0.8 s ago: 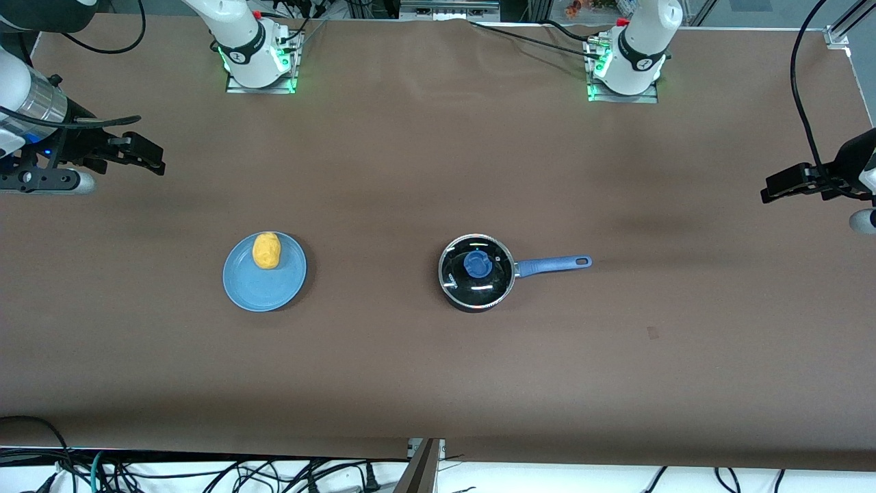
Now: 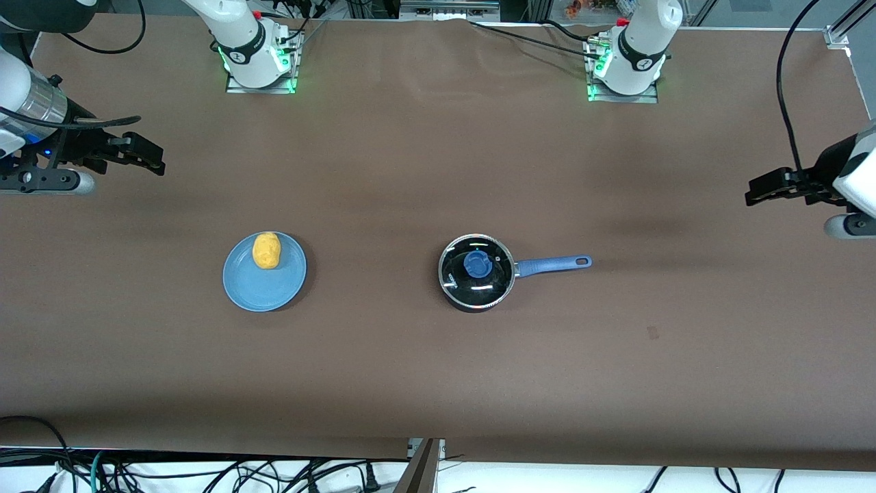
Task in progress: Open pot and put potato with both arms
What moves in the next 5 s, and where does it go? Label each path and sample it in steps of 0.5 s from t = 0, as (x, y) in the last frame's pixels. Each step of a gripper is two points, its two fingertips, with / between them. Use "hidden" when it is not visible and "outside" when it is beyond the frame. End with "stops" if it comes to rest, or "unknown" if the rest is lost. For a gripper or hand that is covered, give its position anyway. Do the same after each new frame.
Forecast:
glass lid with blue knob: (476, 270) (476, 270) (476, 270) (476, 270) (476, 270) (476, 270) (476, 270) (476, 270) (478, 271) (494, 282) (543, 296)
robot's left gripper: (747, 199)/(802, 197) (642, 219)/(693, 212) (538, 245)/(582, 231) (492, 267)/(532, 251) (462, 268)/(499, 253) (457, 265)/(493, 250) (460, 268)/(495, 252) (461, 270)/(490, 256) (463, 270)/(485, 259) (464, 275)/(487, 264) (528, 295)/(554, 288)
robot's right gripper: (107, 169)/(160, 170) (107, 169)/(159, 170) (107, 170)/(159, 171) (105, 170)/(157, 172) (104, 173)/(156, 174) (104, 173)/(156, 174) (104, 173)/(157, 174) (106, 172)/(158, 173) (117, 179)/(167, 180) (155, 200)/(200, 201) (184, 210)/(225, 210)

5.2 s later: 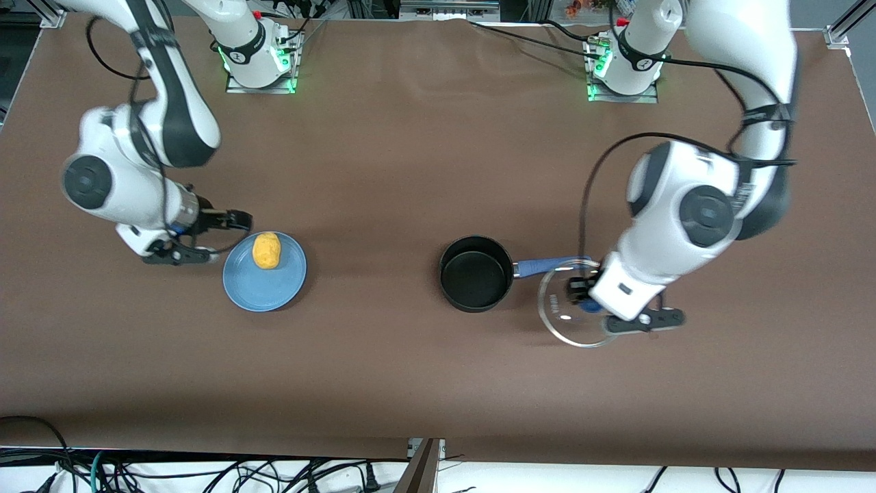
glass lid with blue knob: (582, 303) (668, 292) (698, 283) (707, 279) stops
yellow potato: (267, 251) (267, 251) (268, 251) (274, 250) (331, 258) (412, 272) (491, 285) stops
robot's left gripper: (574, 299)/(602, 296) (666, 287)/(694, 293) (700, 281)/(724, 287) (708, 273)/(731, 279) (707, 273)/(730, 279) (713, 272)/(751, 280) (742, 214)/(792, 219) (770, 179)/(826, 180) (762, 185)/(817, 186) stops
robot's right gripper: (210, 228)/(248, 228) (245, 256)/(279, 255) (252, 255)/(279, 255) (257, 257)/(278, 257) (316, 247)/(334, 254) (448, 257)/(464, 271) (446, 270)/(472, 286) (405, 275)/(438, 288) (297, 238)/(337, 241) (179, 159)/(226, 158) (115, 161)/(168, 160)

